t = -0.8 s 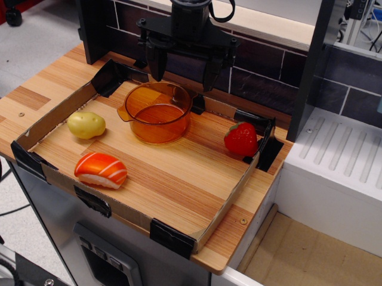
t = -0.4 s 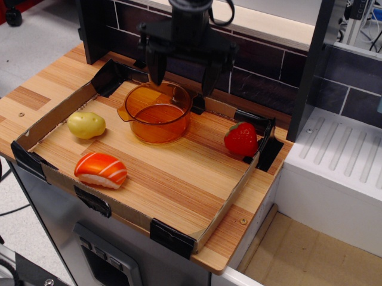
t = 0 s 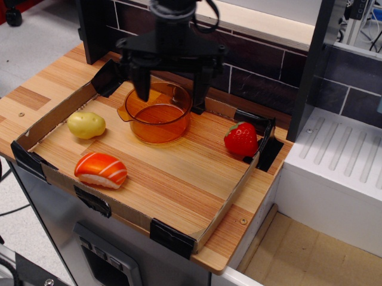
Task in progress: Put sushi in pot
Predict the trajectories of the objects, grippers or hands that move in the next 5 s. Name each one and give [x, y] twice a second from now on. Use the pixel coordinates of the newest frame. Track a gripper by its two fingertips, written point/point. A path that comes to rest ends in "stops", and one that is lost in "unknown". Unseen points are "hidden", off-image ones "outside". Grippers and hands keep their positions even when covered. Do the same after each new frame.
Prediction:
salmon sushi toy: [101, 170] [101, 170] [101, 170] [101, 170] [101, 170] [103, 167] [105, 165] [112, 131] [135, 89] [151, 73] [157, 86]
black robot gripper: [144, 101]/[197, 106] [110, 130]/[159, 118] [92, 153]/[132, 128] [96, 164]/[123, 135] [94, 171]/[122, 144] [91, 178]/[119, 150] [97, 182]/[119, 159] [104, 150]/[126, 125] [129, 106]/[148, 82] [146, 90]/[162, 66] [146, 91]/[165, 67]

